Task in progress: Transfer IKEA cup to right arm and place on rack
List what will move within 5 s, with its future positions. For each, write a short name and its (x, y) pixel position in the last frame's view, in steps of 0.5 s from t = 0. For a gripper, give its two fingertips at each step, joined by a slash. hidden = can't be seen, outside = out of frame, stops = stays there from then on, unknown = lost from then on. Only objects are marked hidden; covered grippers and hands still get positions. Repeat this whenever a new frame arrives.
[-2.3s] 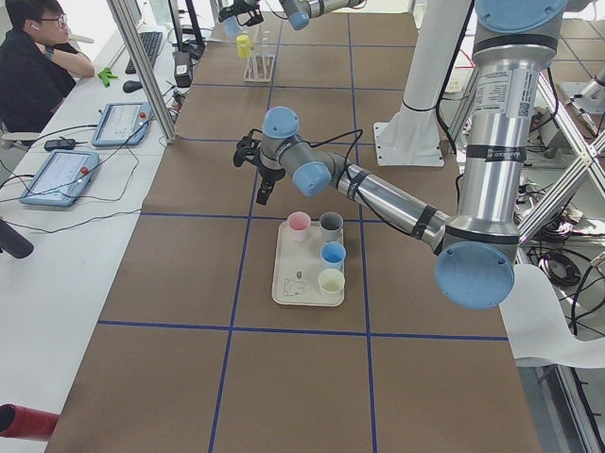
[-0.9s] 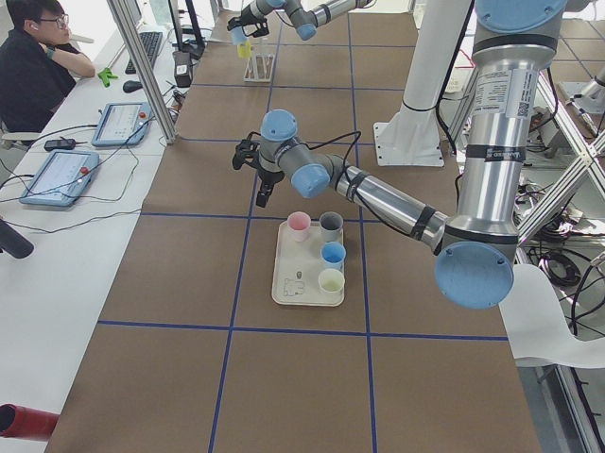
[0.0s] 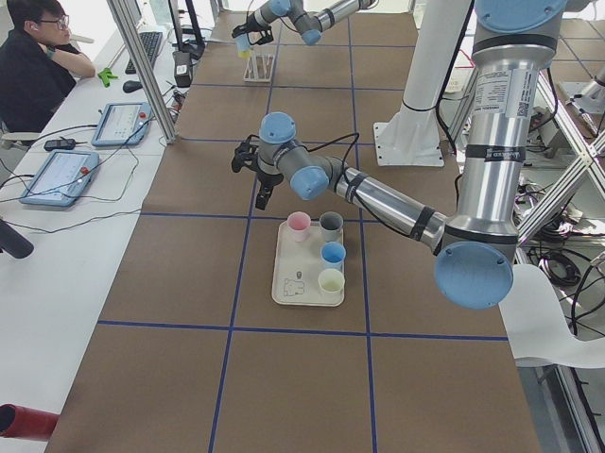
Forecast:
robot's left gripper: (262, 207)/(272, 184) (262, 207)/(272, 184) (262, 208)/(272, 185) (262, 208)/(272, 185) (261, 209)/(272, 186) (261, 229)/(271, 206) (274, 236)/(281, 212) (289, 239)/(294, 216) (295, 238)/(297, 228) (297, 236)/(299, 230) (297, 232)/(297, 232)
robot's right gripper: (244, 35)/(235, 37) (245, 37)/(236, 39) (246, 37)/(235, 40) (244, 36)/(233, 39) (249, 43)/(235, 39) (263, 61)/(247, 48) (279, 78)/(264, 65) (286, 84)/(271, 72) stops

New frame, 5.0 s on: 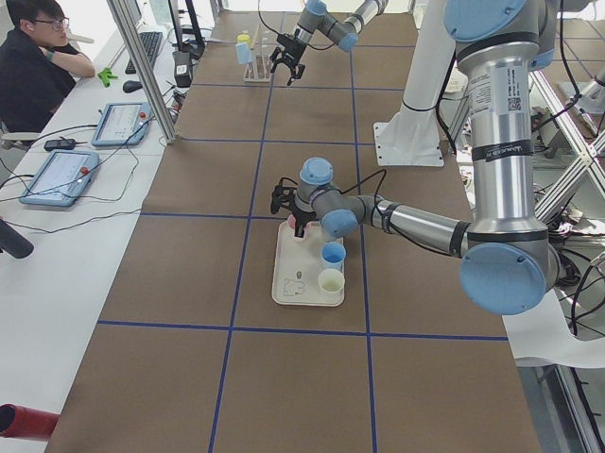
pink cup: (299, 226) hidden hidden hidden hidden hidden (315, 99) (314, 100) (314, 100) (315, 100) hidden
robot's left gripper: (297, 232)/(297, 232) (292, 224)/(292, 224) (291, 184)/(291, 183) (296, 138)/(296, 137) (309, 111)/(309, 111) (316, 108)/(316, 108) (319, 109)/(319, 109) (317, 112)/(316, 111) (316, 113)/(316, 112) (316, 113)/(316, 112) (316, 114)/(314, 107)
robot's right gripper: (289, 86)/(274, 74) (296, 93)/(280, 83) (306, 104)/(288, 96) (317, 109)/(298, 102) (322, 110)/(303, 104) (324, 110)/(304, 104) (325, 110)/(305, 104) (326, 110)/(307, 105) stops

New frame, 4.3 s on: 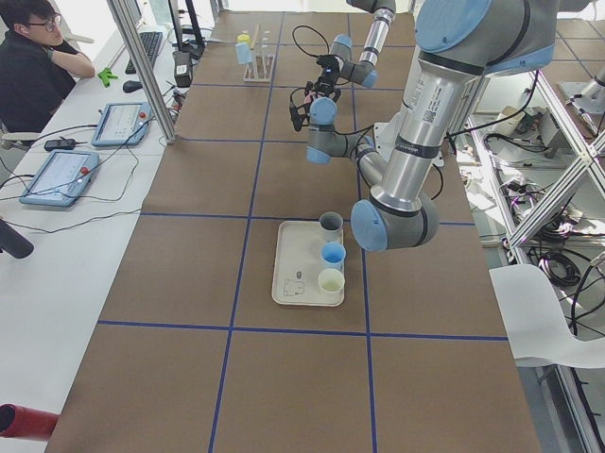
pink cup: (315, 100) hidden hidden hidden (289, 100) (276, 76) (261, 40) (250, 17) (243, 11) (238, 7) (240, 13)
robot's left gripper: (316, 113)/(316, 112) (316, 112)/(316, 111) (313, 120)/(309, 102) (298, 139)/(295, 116) (295, 154)/(297, 131) (286, 178)/(291, 155) (278, 195)/(286, 172) stops
robot's right gripper: (324, 111)/(309, 107) (324, 111)/(310, 107) (323, 111)/(309, 107) (312, 114)/(298, 108) (295, 109)/(283, 102) (283, 81)/(270, 73) (265, 40)/(253, 34) (251, 10)/(240, 7) outside (239, 3)/(229, 5) (239, 9)/(230, 12)

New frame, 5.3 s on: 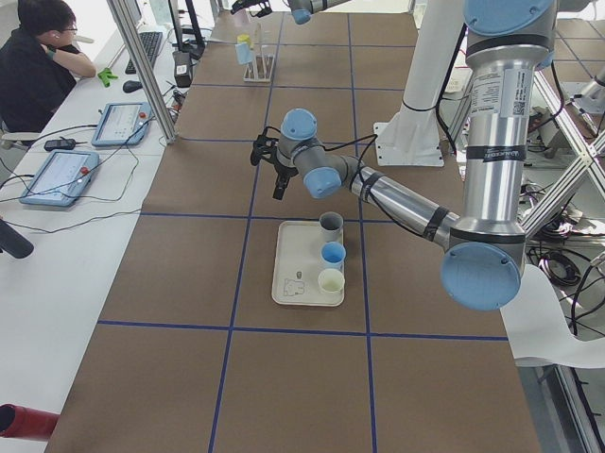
pink cup: (241, 17) (242, 21) (244, 24) (244, 26) (245, 28) (246, 31) (246, 32) (246, 32) (246, 33) stops
robot's right gripper: (241, 11)/(233, 14) (243, 13)/(234, 16) (244, 16)/(236, 20) (244, 17)/(236, 21) (245, 19)/(237, 23) stops

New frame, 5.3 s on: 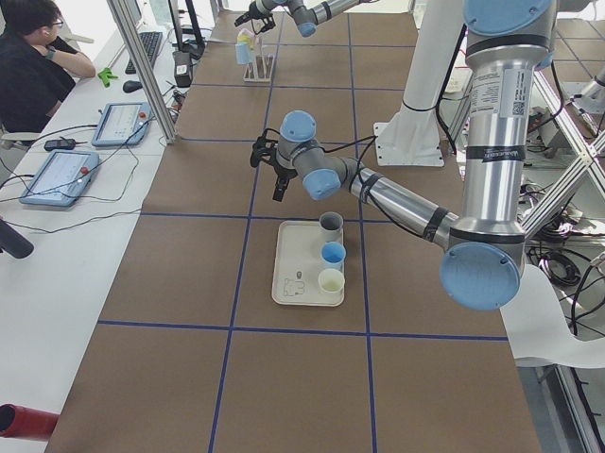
robot's left gripper: (278, 198)/(286, 174) (278, 197)/(286, 174) (277, 198)/(285, 175) (275, 215)/(285, 192) (283, 235)/(294, 211) (299, 265)/(308, 240) (305, 299)/(313, 273) (310, 304)/(318, 277) (316, 304)/(324, 279) (321, 298)/(326, 284) (324, 291)/(324, 290)
robot's right gripper: (246, 21)/(237, 26) (242, 14)/(231, 18) (244, 11)/(230, 7) (254, 23)/(238, 10) (266, 37)/(251, 24) (281, 50)/(266, 39) (291, 61)/(276, 52) stops

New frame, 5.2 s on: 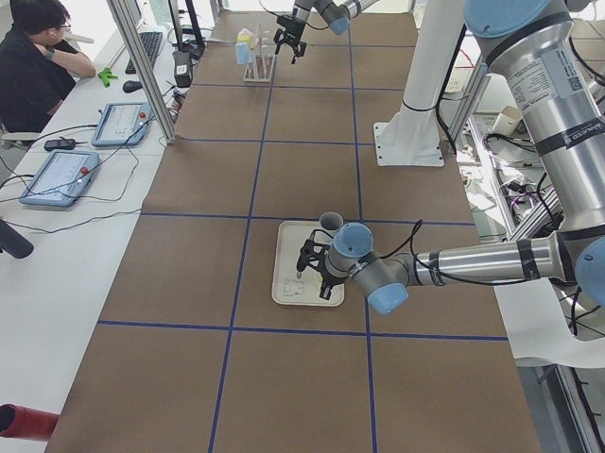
pale yellow-green cup: (331, 283) (320, 278) hidden hidden hidden hidden hidden hidden hidden hidden hidden
robot's left gripper: (324, 287)/(324, 286) (309, 282)/(310, 281) (277, 235)/(277, 234) (268, 171)/(268, 170) (278, 128)/(277, 128) (289, 104)/(289, 103) (296, 102)/(296, 102) (302, 104)/(302, 104) stops
robot's right gripper: (293, 64)/(278, 56) (296, 69)/(280, 61) (298, 78)/(282, 71) (303, 93)/(286, 85) (308, 102)/(290, 96) (311, 107)/(292, 101) (313, 106)/(294, 101) stops

